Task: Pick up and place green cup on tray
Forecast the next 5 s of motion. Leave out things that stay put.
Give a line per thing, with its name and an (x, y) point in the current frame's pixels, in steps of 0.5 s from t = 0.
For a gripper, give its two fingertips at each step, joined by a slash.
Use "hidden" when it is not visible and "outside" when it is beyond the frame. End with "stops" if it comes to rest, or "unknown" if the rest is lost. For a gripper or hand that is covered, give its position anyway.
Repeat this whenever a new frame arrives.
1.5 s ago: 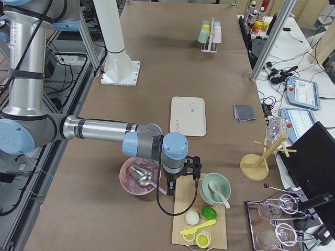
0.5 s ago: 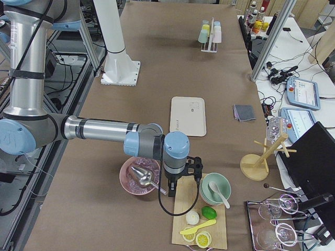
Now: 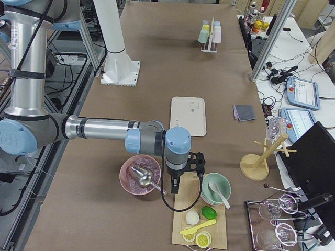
robot's left gripper: outside outside outside outside outside outside (187, 2)/(189, 6) (183, 10)/(182, 14) (185, 14)/(178, 18) (190, 18)/(180, 24) (195, 18)/(186, 22)
robot's right gripper: (175, 170)/(175, 189) (177, 168)/(177, 188) (179, 169)/(179, 188) (180, 167)/(181, 187) (180, 166)/(181, 186) (183, 160)/(183, 179) (192, 138)/(191, 154) (194, 130)/(193, 144) (196, 127)/(195, 140) (194, 130)/(194, 143) (194, 129)/(194, 140)

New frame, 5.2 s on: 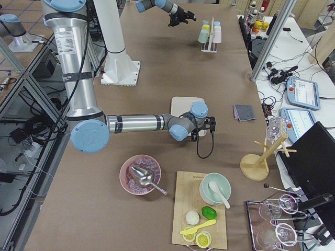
cream rectangular tray: (188, 116) (188, 116) (188, 116) (188, 116) (188, 116) (188, 116) (189, 112) (191, 107) (193, 98) (197, 79) (193, 73)
robot's left gripper: (196, 20)/(189, 23) (197, 27)/(191, 27) (196, 33)/(190, 31) (197, 36)/(192, 32) (199, 38)/(194, 34) (201, 39)/(196, 34) (204, 39)/(199, 34) (206, 39)/(201, 33) (207, 38)/(202, 33) (208, 39)/(203, 33) (209, 36)/(205, 32)
robot's right gripper: (194, 130)/(193, 139) (192, 130)/(192, 139) (191, 131)/(191, 139) (191, 132)/(191, 138) (191, 132)/(191, 139) (191, 133)/(191, 138) (191, 134)/(191, 135) (193, 129)/(193, 129) (195, 117)/(195, 117) (198, 96)/(198, 97) (196, 85)/(196, 85)

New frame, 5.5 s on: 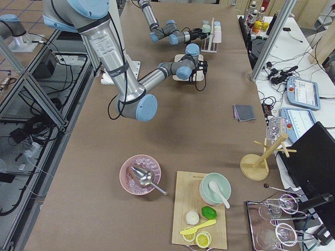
cream rectangular tray: (188, 67) (187, 70) (185, 73) stops
pale green cup: (206, 31) (206, 26) (206, 22) (206, 23) (206, 30) (200, 41) (194, 51) (189, 59) (184, 66) (185, 68) (186, 69)
robot's left gripper: (210, 33)/(207, 30) (210, 30)/(206, 27) (209, 25)/(205, 21) (210, 20)/(208, 20) (210, 28)/(207, 32) (205, 41)/(198, 48) (199, 54)/(192, 58) (191, 66)/(184, 69) (187, 70)/(180, 72) (189, 72)/(182, 74) (190, 73)/(183, 75)
robot's right gripper: (191, 81)/(191, 82) (189, 84)/(189, 84) (188, 87)/(188, 87) (188, 88)/(188, 89) (193, 86)/(193, 95) (204, 94)/(204, 105) (196, 117)/(200, 130) (176, 151)/(179, 167) (162, 172)/(164, 191) (161, 174)/(163, 193) (162, 171)/(163, 190)

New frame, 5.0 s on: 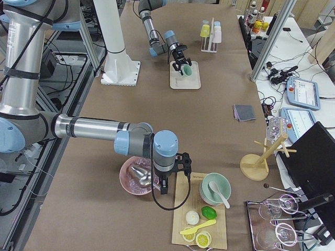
robot's left gripper: (190, 73)/(183, 75) (191, 72)/(183, 75) (192, 70)/(182, 74) (192, 67)/(181, 71) (197, 59)/(186, 64) (213, 34)/(205, 44) (222, 14)/(217, 24) (218, 3)/(218, 8) outside/(201, 1) outside/(191, 1) outside

